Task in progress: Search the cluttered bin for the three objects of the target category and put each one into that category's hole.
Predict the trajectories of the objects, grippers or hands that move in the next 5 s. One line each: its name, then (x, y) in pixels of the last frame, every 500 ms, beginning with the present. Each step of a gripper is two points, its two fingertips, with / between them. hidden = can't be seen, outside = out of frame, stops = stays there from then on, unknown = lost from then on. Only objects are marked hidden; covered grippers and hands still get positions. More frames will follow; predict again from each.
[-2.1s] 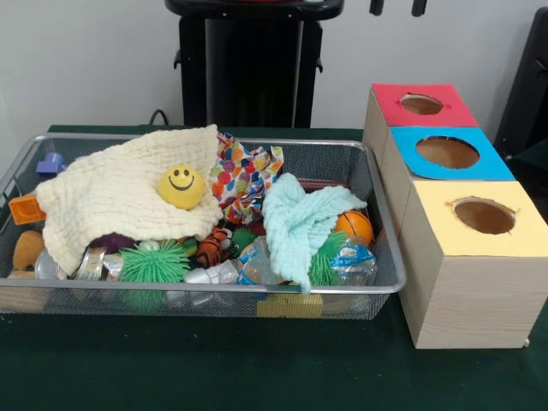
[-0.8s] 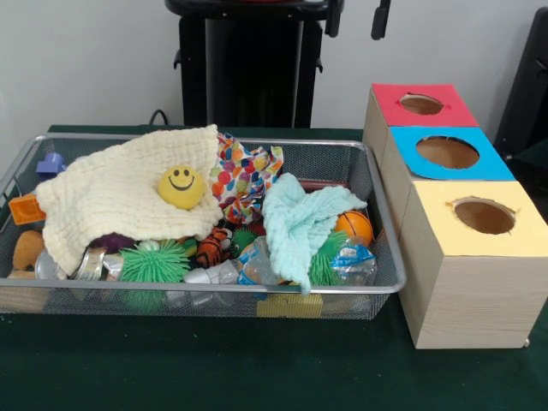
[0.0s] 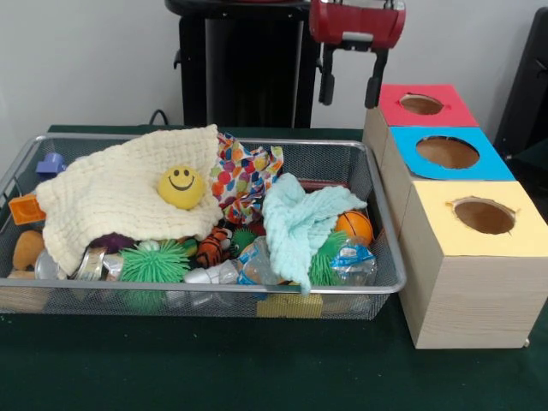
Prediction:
gripper: (359, 111)/(327, 108) (345, 149)/(313, 146) (345, 174)/(315, 173) (365, 203)/(334, 204) (380, 208)/(349, 210) (387, 211)/(355, 212) (381, 209)/(350, 209) (368, 210)/(339, 209) (360, 219)/(331, 218) (357, 224)/(328, 224) (359, 226)/(329, 226)

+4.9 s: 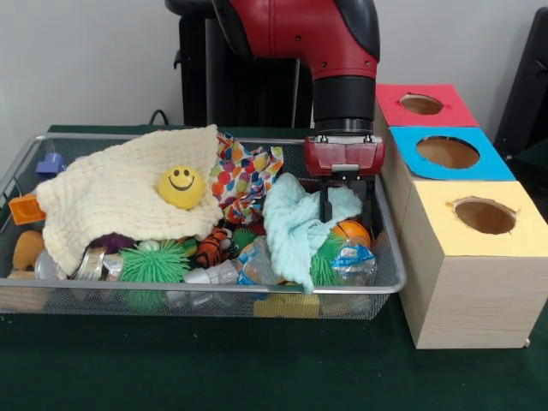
light blue cloth: (302, 224) (302, 224) (302, 224) (302, 224) (302, 225) (302, 225) (302, 228) (305, 234) (310, 240) stops
gripper: (359, 226)/(329, 226) (364, 222)/(333, 223) (373, 217)/(340, 217) (378, 222)/(346, 223) (378, 229)/(346, 230) (374, 236)/(342, 236) (348, 251)/(314, 250) (346, 272)/(313, 272) (365, 284)/(332, 285) (357, 289)/(343, 290) (359, 283)/(347, 284)

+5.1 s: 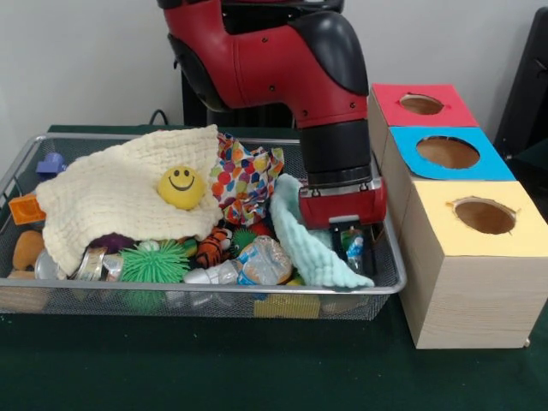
crushed clear plastic bottle: (355, 257) (362, 220) (370, 182) (376, 161) (366, 140) (351, 111) (352, 99) (389, 88) (422, 68) (425, 65) (408, 57)
green spiky puffer ball: (330, 264) (336, 241) (344, 217) (349, 197) (337, 175) (324, 149) (326, 134) (359, 120) (385, 92) (396, 92) (380, 87)
light blue cloth: (311, 240) (308, 234) (305, 231) (303, 231) (303, 232) (310, 231) stops
gripper: (360, 276)/(348, 277) (365, 225)/(353, 226) (372, 195)/(360, 197) (380, 175)/(368, 177) (365, 154)/(352, 155) (347, 123)/(335, 124) (347, 116)/(335, 116) (399, 101)/(387, 102) (429, 72)/(418, 74) (422, 81)/(411, 82) (405, 72)/(394, 72)

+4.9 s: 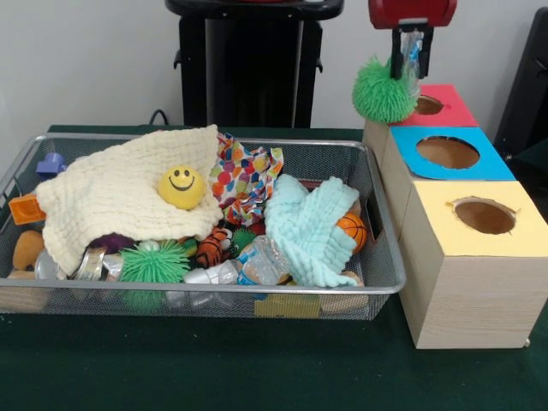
crushed clear plastic bottle: (412, 63) (393, 34) (369, 18) (359, 30) (380, 55) (407, 77) (416, 93) (426, 93) (432, 94) (425, 108) (422, 120)
green spiky puffer ball: (384, 92) (363, 68) (340, 50) (330, 65) (351, 92) (377, 107) (382, 112) (387, 112) (393, 120) (388, 127) (384, 133)
gripper: (412, 80)/(401, 80) (392, 52)/(380, 52) (368, 29)/(355, 28) (356, 45)/(343, 44) (381, 75)/(368, 75) (406, 91)/(394, 91) (413, 107)/(401, 108) (425, 107)/(414, 108) (431, 109)/(418, 110) (423, 122)/(411, 122) (421, 134)/(409, 134)

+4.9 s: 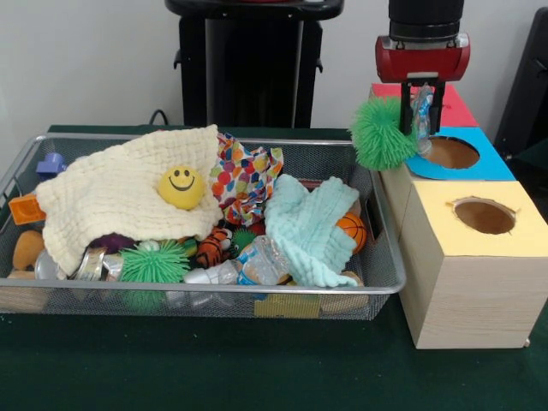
crushed clear plastic bottle: (422, 120) (422, 120) (427, 119) (440, 117) (451, 121) hidden hidden hidden hidden hidden hidden
green spiky puffer ball: (384, 133) (384, 134) (387, 132) (393, 127) (400, 122) (316, 158) (310, 174) stops
gripper: (421, 134)/(409, 134) (421, 135)/(409, 135) (422, 135)/(410, 135) (439, 132)/(428, 133) (467, 126)/(436, 129) (462, 123)/(431, 124) (468, 114)/(437, 115) (452, 101)/(420, 101) (417, 85)/(383, 82) (334, 97)/(300, 92) (287, 110)/(255, 103)

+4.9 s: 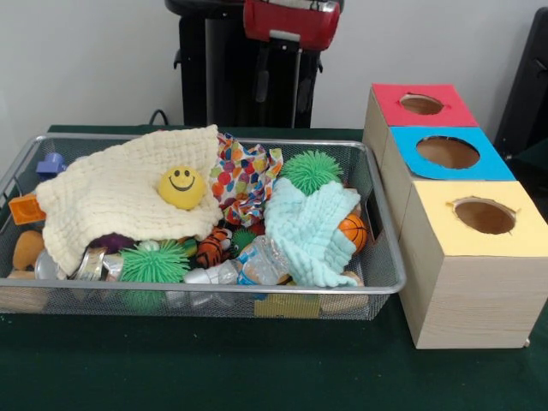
gripper: (289, 109)/(256, 102) (301, 119)/(268, 112) (339, 123)/(308, 116) (309, 124)/(284, 116) (256, 153)/(240, 142) (284, 163)/(268, 151) (290, 167)/(273, 156) (308, 153)/(289, 142) (290, 160)/(272, 149) (273, 195)/(257, 183) (282, 230)/(265, 218)

